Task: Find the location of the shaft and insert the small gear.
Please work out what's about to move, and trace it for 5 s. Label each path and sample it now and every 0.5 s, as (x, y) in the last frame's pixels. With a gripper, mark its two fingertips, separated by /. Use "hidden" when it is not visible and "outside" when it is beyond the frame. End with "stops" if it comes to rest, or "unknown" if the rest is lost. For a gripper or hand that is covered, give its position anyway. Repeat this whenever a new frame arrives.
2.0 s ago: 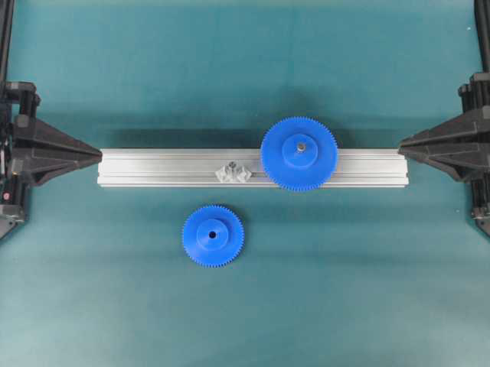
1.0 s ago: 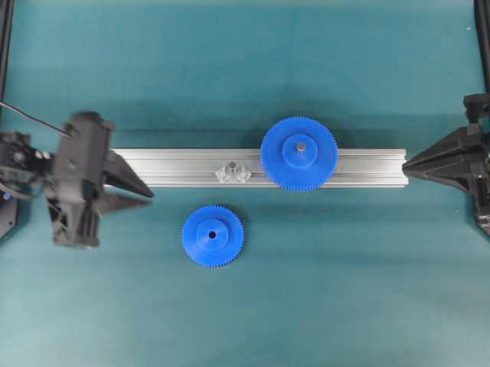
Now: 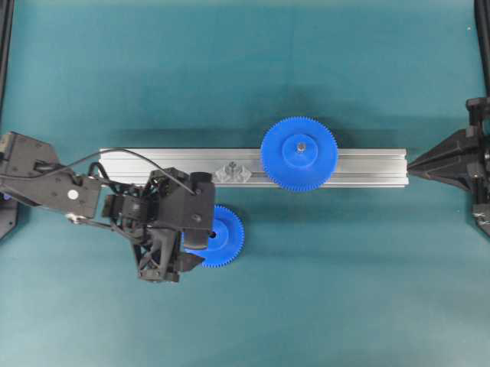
small blue gear: (213, 236) (213, 236) (213, 236) (213, 236) (211, 235) (207, 228) (226, 199) (242, 181) (238, 161) (229, 171) (239, 171)
robot's left gripper: (217, 216)/(211, 266) (217, 209)/(213, 259) (226, 211)/(222, 261) (228, 213)/(225, 261) (223, 217)/(220, 258) (230, 211)/(229, 247) (243, 179)/(241, 217) (261, 155)/(258, 196) (257, 138)/(254, 178) (248, 151)/(245, 188) (246, 157)/(243, 194)

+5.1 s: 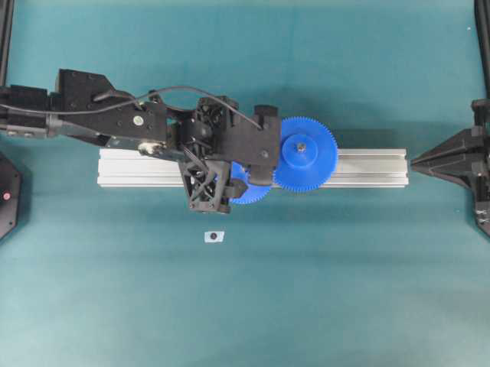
robot's left gripper: (245, 157)/(241, 193) (225, 154)/(222, 190) (221, 151)/(217, 187) (219, 140)/(217, 176) (221, 139)/(218, 175) (225, 139)/(222, 175) (227, 126)/(224, 176) (226, 109)/(224, 168) (185, 106)/(187, 167) (148, 120)/(150, 170) (125, 127)/(125, 165)

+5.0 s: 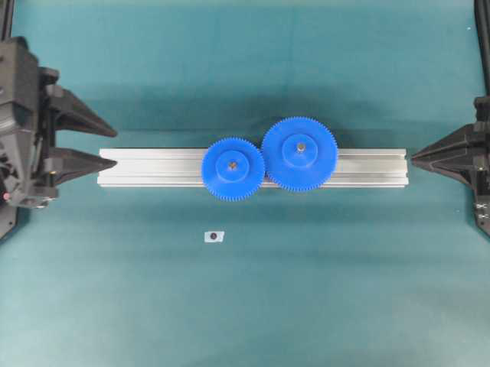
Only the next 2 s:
robot's left gripper: (125, 127)/(125, 165) (103, 129)/(103, 166) (104, 132)/(104, 169) stops

